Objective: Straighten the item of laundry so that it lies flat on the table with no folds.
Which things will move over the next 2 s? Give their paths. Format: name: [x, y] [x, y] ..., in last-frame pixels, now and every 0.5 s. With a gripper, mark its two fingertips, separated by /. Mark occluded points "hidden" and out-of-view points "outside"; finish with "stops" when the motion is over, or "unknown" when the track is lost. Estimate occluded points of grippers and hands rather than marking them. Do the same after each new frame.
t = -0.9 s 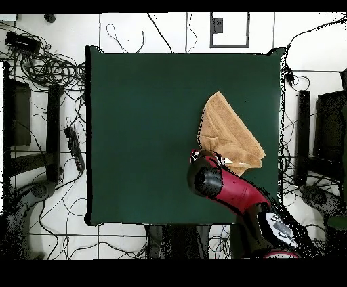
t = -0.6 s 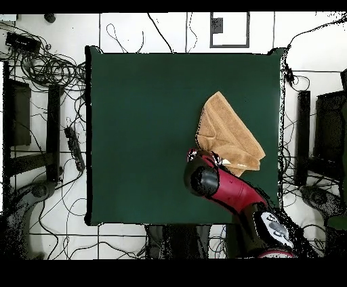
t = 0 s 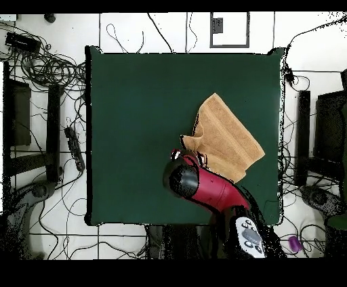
tan towel: [223, 139] [221, 142] [220, 143] [218, 145] [217, 147]
gripper: [192, 152]/[192, 152] [189, 155]/[189, 155] [187, 157]/[187, 157] [185, 159]/[185, 159] [183, 161]/[183, 161]

